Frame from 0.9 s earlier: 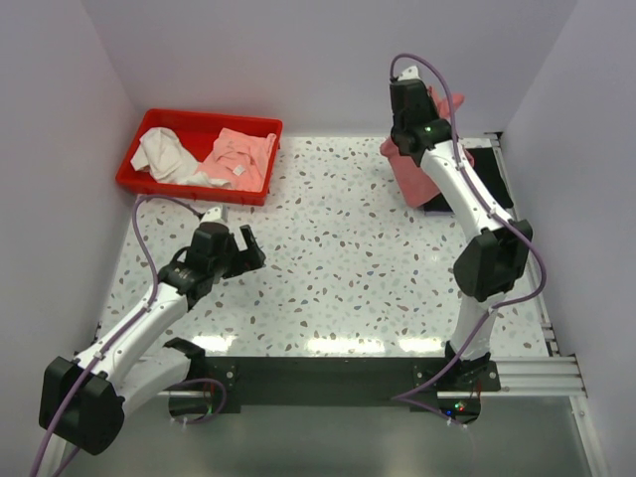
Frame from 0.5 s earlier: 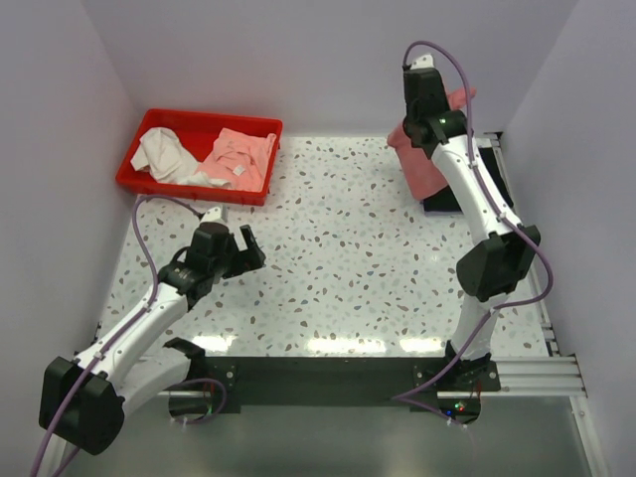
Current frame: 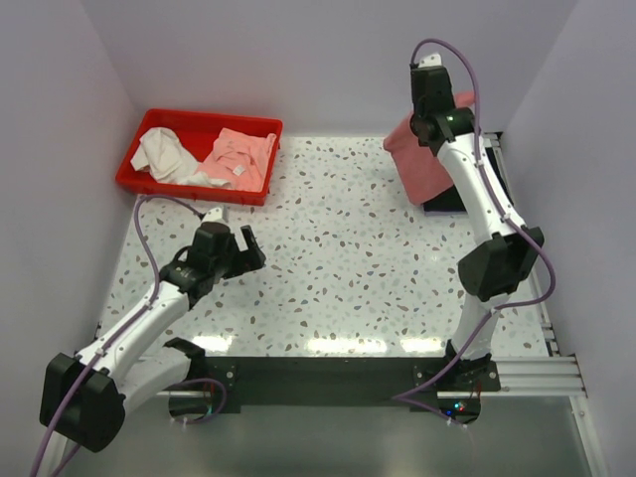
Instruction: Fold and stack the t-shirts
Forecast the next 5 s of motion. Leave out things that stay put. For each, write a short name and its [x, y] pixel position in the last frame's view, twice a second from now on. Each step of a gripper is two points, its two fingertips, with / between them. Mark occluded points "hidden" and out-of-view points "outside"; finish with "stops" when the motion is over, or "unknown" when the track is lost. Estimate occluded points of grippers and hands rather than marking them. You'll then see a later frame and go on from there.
folded dusty-red t-shirt: [435, 151] [453, 167] [458, 175] stops
robot's left gripper: [232, 265]/[263, 256] [231, 266]/[263, 257] [230, 266]/[261, 257] [229, 268]/[261, 259] [227, 270]/[259, 260] [226, 270]/[258, 260] [226, 269]/[258, 259] [226, 267]/[258, 258] [225, 260]/[257, 250] [223, 257]/[255, 246] [213, 263]/[245, 250]
robot's right gripper: [453, 120]/[453, 120] [472, 137]/[472, 137] [483, 148]/[483, 148] [490, 155]/[491, 155] [493, 160]/[493, 159] [496, 164]/[497, 164] [486, 166]/[518, 162] [481, 159]/[515, 158] [448, 137]/[485, 134] [444, 190]/[482, 200] [429, 233]/[465, 242]

